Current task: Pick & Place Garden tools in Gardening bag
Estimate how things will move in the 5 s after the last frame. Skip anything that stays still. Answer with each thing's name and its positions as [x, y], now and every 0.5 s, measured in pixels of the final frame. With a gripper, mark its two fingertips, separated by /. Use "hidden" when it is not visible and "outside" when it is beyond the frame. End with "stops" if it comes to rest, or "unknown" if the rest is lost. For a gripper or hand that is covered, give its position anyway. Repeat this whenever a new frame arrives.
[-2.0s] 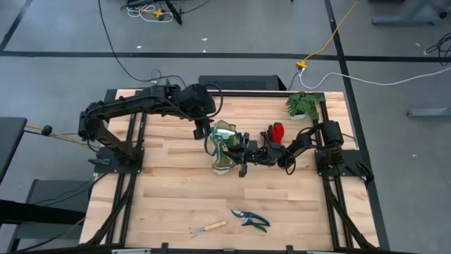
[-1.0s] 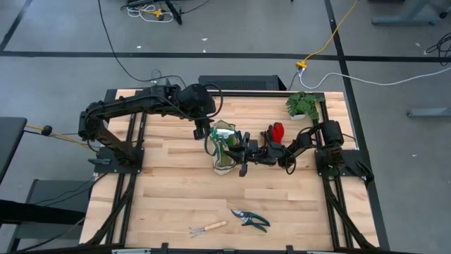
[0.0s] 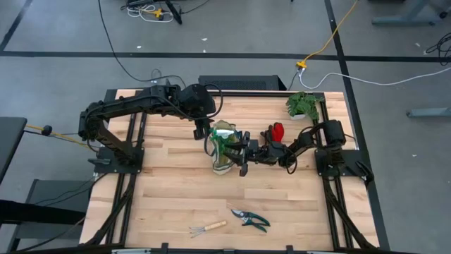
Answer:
robot's right gripper: [223, 154]/[224, 146] [226, 165]/[226, 157] [236, 178]/[236, 170] [250, 199]/[249, 191] [259, 218]/[258, 210] [257, 221]/[257, 214] [257, 217]/[258, 209] [258, 217]/[259, 209] [257, 220]/[258, 213] stops

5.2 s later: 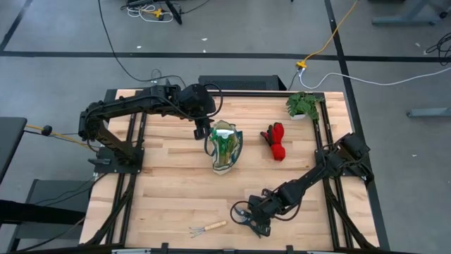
teal pruning shears: [250, 220] [250, 219] [250, 219] [248, 214] [246, 210] [241, 201] [230, 185] [224, 169] [224, 154] [226, 157] [237, 176]
robot's right gripper: [257, 223]/[258, 216] [256, 225]/[258, 218] [257, 224]/[259, 218] [259, 221]/[259, 220] [256, 210]/[256, 210] [247, 201]/[247, 200] [235, 182]/[235, 182] [230, 168]/[230, 167] [229, 153]/[229, 153] [238, 139]/[238, 139] [235, 151]/[235, 151]

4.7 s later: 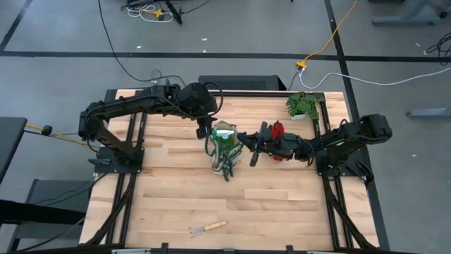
teal pruning shears: [227, 164] [245, 183] [249, 194] stops
robot's right gripper: [237, 138]/[237, 138] [238, 159]/[238, 159] [253, 176]/[253, 176] [258, 196]/[259, 193] [261, 204]/[261, 197] [261, 204]/[262, 195] [252, 193]/[254, 185] [243, 190]/[244, 181] [242, 189]/[244, 180] [242, 192]/[244, 183] [243, 188]/[244, 185]

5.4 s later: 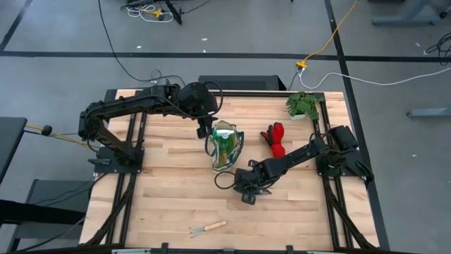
teal pruning shears: [251, 190] [244, 190] [233, 174] [226, 161] [227, 152] [230, 145] [231, 143] [229, 146] [227, 150] stops
robot's right gripper: [244, 188]/[244, 187] [236, 187]/[236, 186] [222, 172]/[222, 170] [214, 157]/[214, 156] [216, 151]/[216, 150] [232, 136]/[232, 135] [231, 135]/[231, 134] [225, 140]/[225, 139] [222, 145]/[222, 144] [221, 149]/[221, 148] [221, 151]/[221, 150]

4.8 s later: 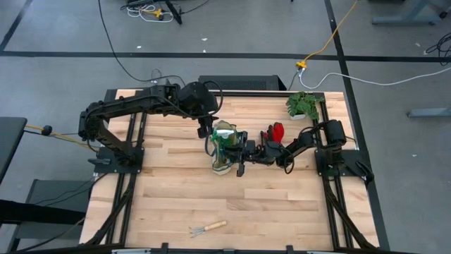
robot's left gripper: [217, 110]/[219, 118] [217, 110]/[219, 118] [217, 110]/[219, 118] [217, 110]/[218, 118] [216, 110]/[218, 118] [213, 127]/[214, 134] [203, 169]/[203, 177] [201, 203]/[201, 212] [203, 213]/[204, 220] [207, 222]/[208, 230] [207, 220]/[209, 227]
robot's right gripper: [221, 150]/[221, 149] [221, 151]/[221, 150] [220, 154]/[221, 151] [220, 155]/[221, 150] [224, 151]/[225, 143] [230, 162]/[230, 154] [233, 162]/[234, 154] stops

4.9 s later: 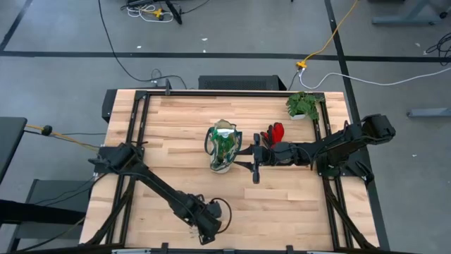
robot's left gripper: [207, 220]/[209, 227] [206, 222]/[208, 229] [206, 223]/[208, 230] [204, 223]/[205, 226] [202, 218]/[203, 221] [201, 201]/[202, 204] [210, 181]/[210, 184] [223, 163]/[223, 166] [221, 145]/[221, 149] [221, 141]/[221, 144] [225, 141]/[226, 145]
robot's right gripper: [234, 162]/[234, 155] [234, 162]/[234, 155] [234, 163]/[234, 155] [234, 163]/[234, 155] [234, 163]/[234, 155] [234, 163]/[234, 155] [233, 165]/[233, 157] [233, 161]/[234, 153] [234, 161]/[234, 152] [235, 148]/[236, 140] [234, 145]/[234, 137]

